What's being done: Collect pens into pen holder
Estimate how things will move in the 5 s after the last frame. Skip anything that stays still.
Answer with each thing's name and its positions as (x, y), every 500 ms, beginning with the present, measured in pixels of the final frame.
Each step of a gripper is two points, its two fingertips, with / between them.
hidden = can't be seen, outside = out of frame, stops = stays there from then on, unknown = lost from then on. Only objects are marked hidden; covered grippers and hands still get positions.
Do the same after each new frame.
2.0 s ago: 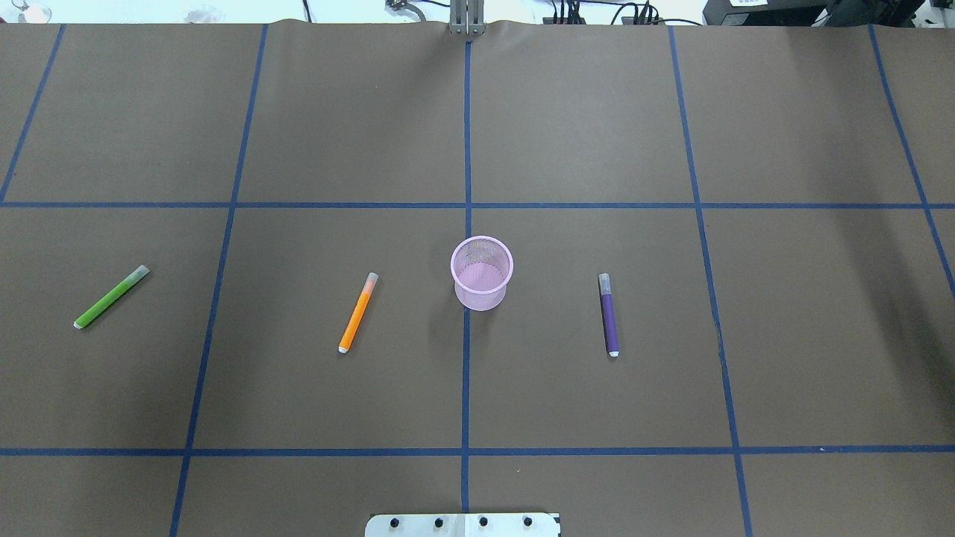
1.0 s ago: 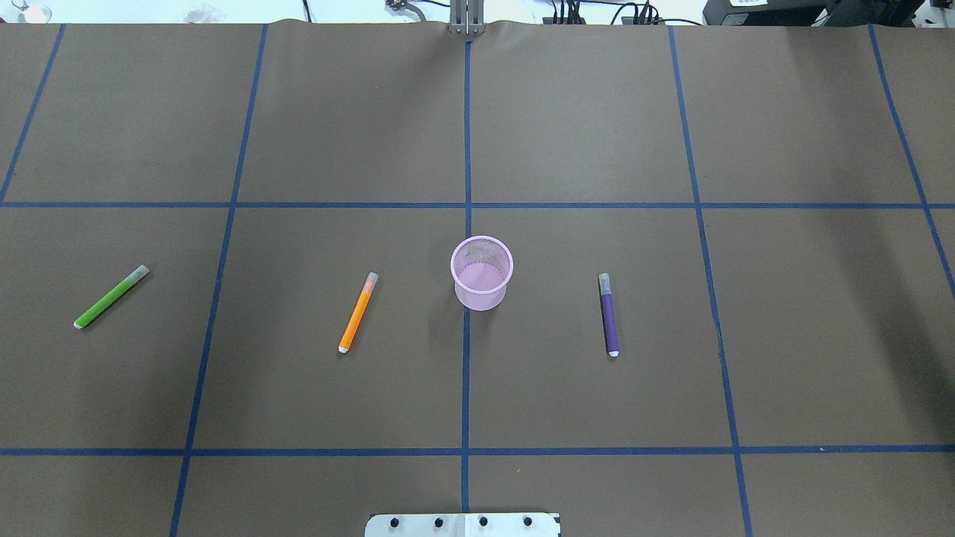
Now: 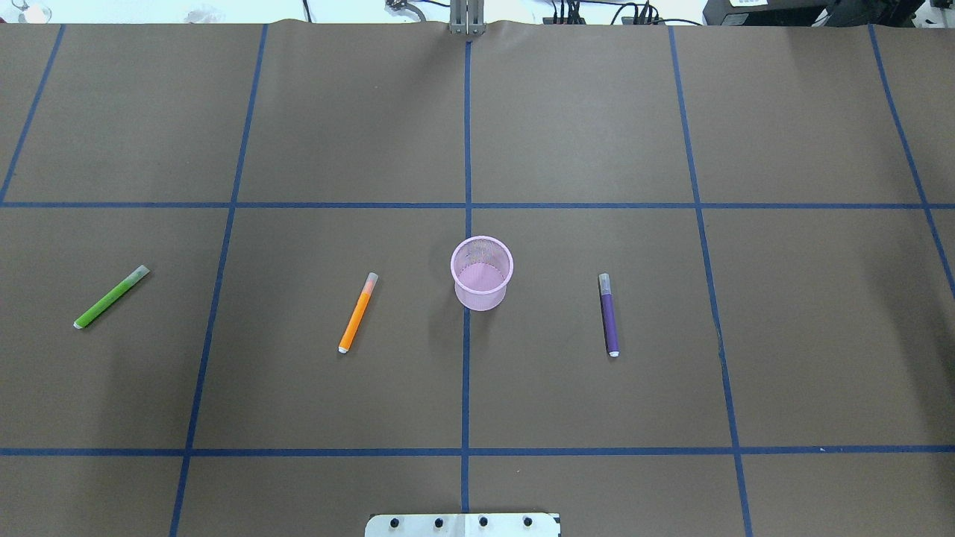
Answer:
robot's left gripper: outside outside outside outside outside outside outside outside outside (32, 201)/(87, 210) (65, 210)/(120, 224)
robot's right gripper: outside outside outside outside outside outside outside outside outside (929, 174)/(939, 175) (735, 116)/(746, 120)

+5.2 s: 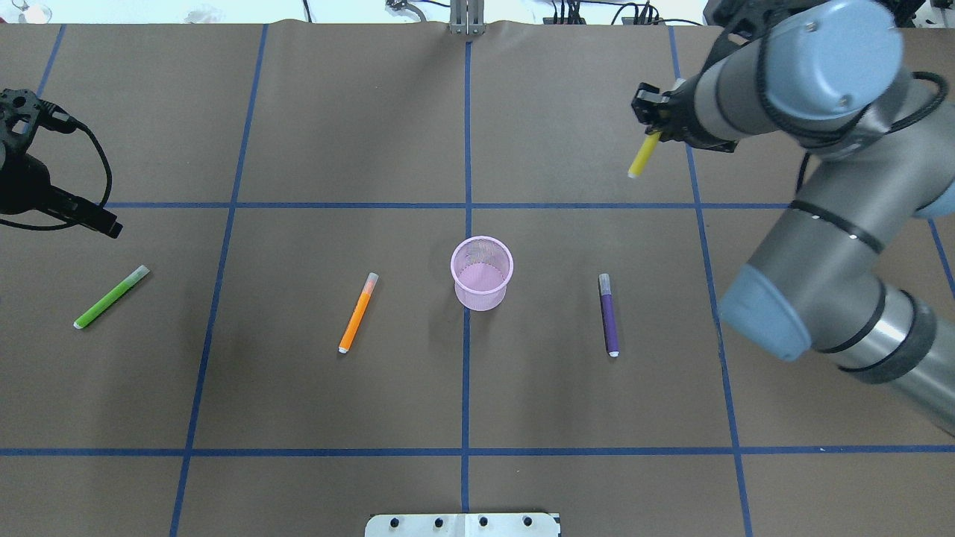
yellow pen: (655, 131) hidden hidden hidden hidden (483, 263) stops
robot's left gripper: (66, 213)/(117, 231) (65, 216)/(112, 239) (63, 216)/(110, 239) (60, 217)/(107, 240) (76, 236)/(119, 262) (97, 255)/(127, 286) (97, 261)/(121, 291) (102, 265)/(122, 290) (104, 268)/(123, 291) (108, 277)/(124, 296) (120, 284)/(126, 291)
robot's right gripper: (650, 129)/(661, 134) (526, 174)/(537, 180) (494, 211)/(504, 216) (489, 237)/(502, 242) (494, 227)/(550, 247) (586, 196)/(650, 204) (648, 185)/(712, 186) (655, 183)/(720, 184) stops

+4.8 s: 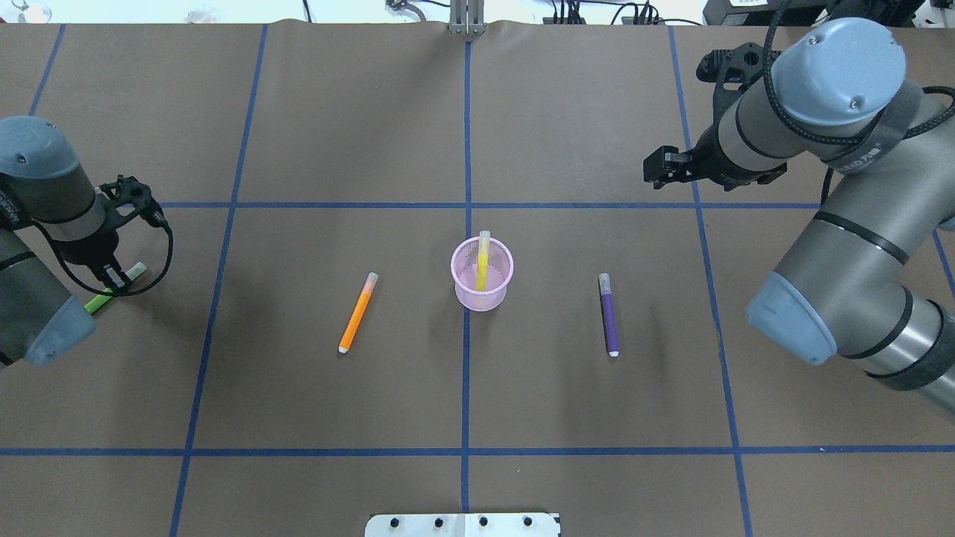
green pen: (110, 294) (141, 279) (260, 235) (386, 212) (469, 203) (493, 212) (488, 254) (488, 264) stops
robot's left gripper: (116, 284)/(122, 292) (145, 273)/(151, 280) (256, 218)/(263, 225) (393, 200)/(401, 206) (470, 192)/(478, 198) (496, 203)/(505, 208) (499, 219)/(516, 230) (428, 177)/(483, 203) (257, 127)/(311, 154) (194, 115)/(245, 145) (192, 114)/(243, 143)
robot's right gripper: (658, 184)/(722, 185) (663, 179)/(728, 180) (700, 164)/(765, 162) (740, 155)/(804, 151) (764, 148)/(826, 146) (765, 148)/(826, 147) (765, 148)/(826, 148) (717, 162)/(775, 166) (626, 215)/(681, 226) (589, 284)/(640, 293) (589, 309)/(634, 314)

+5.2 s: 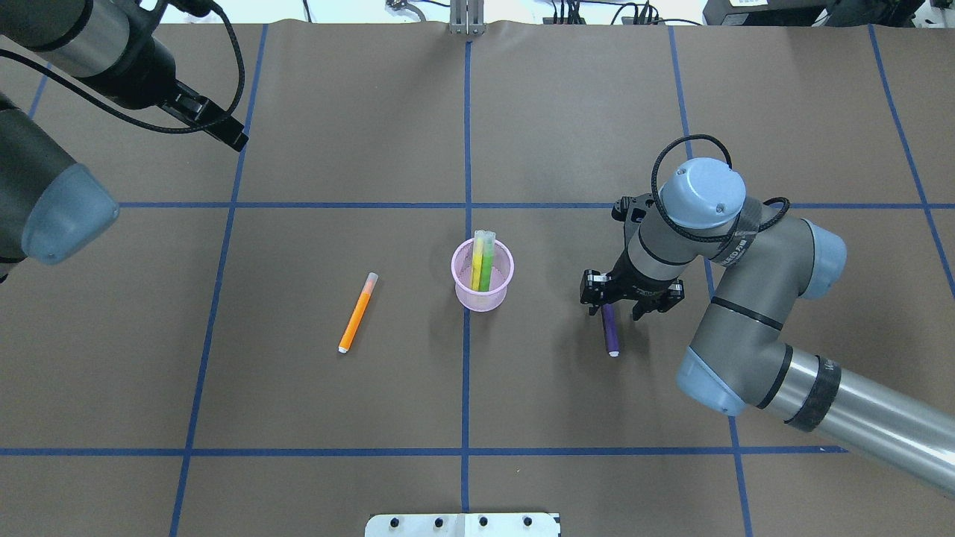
purple pen: (609, 315) (609, 314) (607, 297) (594, 251) (566, 222) hidden hidden (500, 270) stops
robot's left gripper: (190, 114)/(242, 143) (188, 113)/(240, 142) (188, 113)/(240, 143) (195, 117)/(247, 146) (202, 124)/(253, 153) (205, 130)/(255, 158) (228, 149)/(278, 177) (284, 219)/(335, 245) (322, 265)/(370, 290) (339, 284)/(381, 306) (344, 292)/(381, 312)
robot's right gripper: (592, 311)/(633, 316) (598, 316)/(623, 319) (601, 307)/(611, 308) (592, 251)/(603, 254) (544, 221)/(555, 227) (507, 228)/(517, 234) (501, 235)/(530, 250) (574, 218)/(637, 236) (735, 171)/(800, 177) (800, 162)/(862, 166) (803, 163)/(866, 167)

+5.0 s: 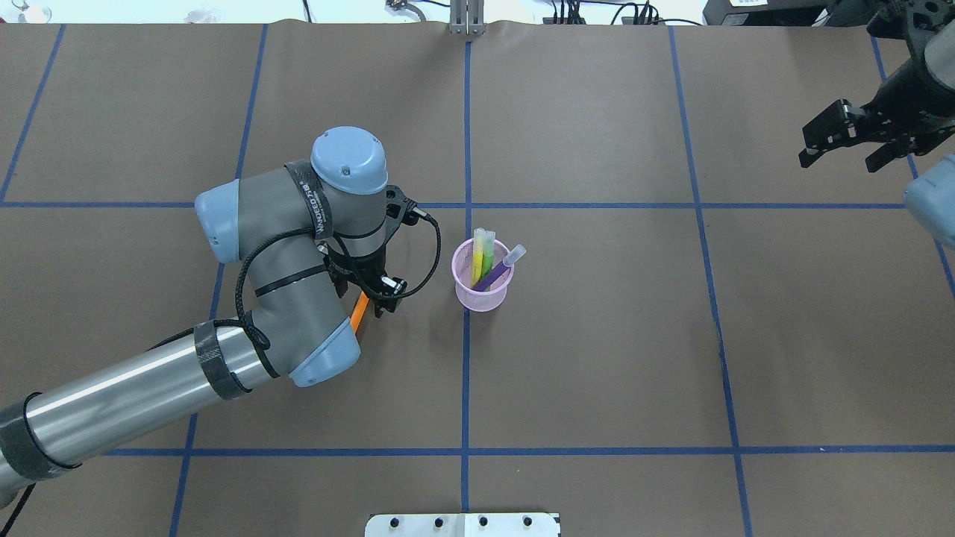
orange pen: (358, 313) (358, 313) (358, 313) (360, 307) (399, 266) (462, 233) (486, 236) hidden (492, 274) stops
robot's left gripper: (344, 292)/(382, 312) (346, 296)/(377, 312) (351, 300)/(371, 310) (361, 296)/(369, 300) (398, 253)/(408, 257) (461, 198)/(471, 202) (489, 223)/(499, 227) (489, 228)/(499, 233) (479, 217)/(517, 235) (371, 162)/(429, 189) (100, 127)/(161, 151)
robot's right gripper: (803, 163)/(866, 167) (804, 162)/(866, 166) (804, 162)/(866, 166) (807, 159)/(870, 164) (813, 154)/(876, 159) (815, 149)/(878, 155) (816, 149)/(879, 154) (817, 149)/(880, 155) (820, 147)/(884, 152) (880, 127)/(943, 129) outside

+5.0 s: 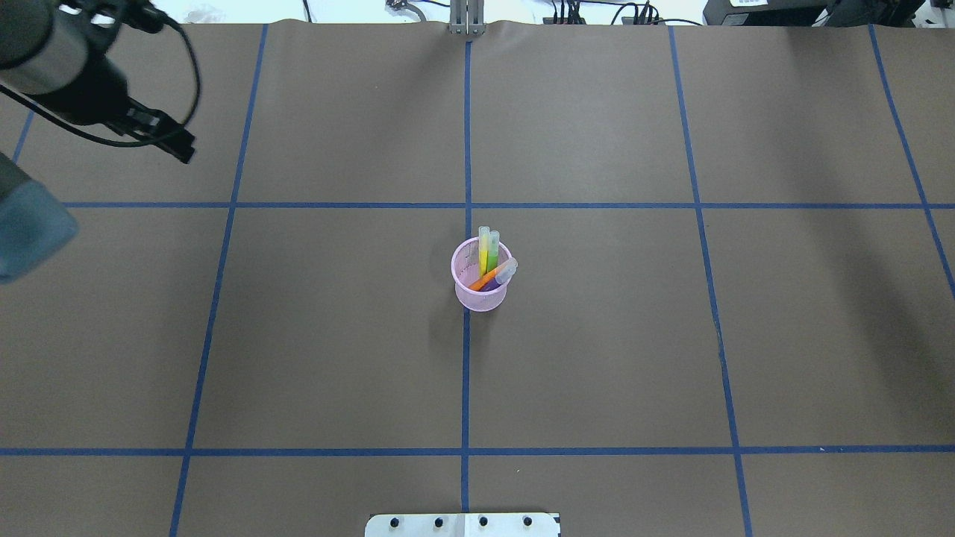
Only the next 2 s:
robot's left gripper: (129, 130)/(189, 155) outside outside outside outside

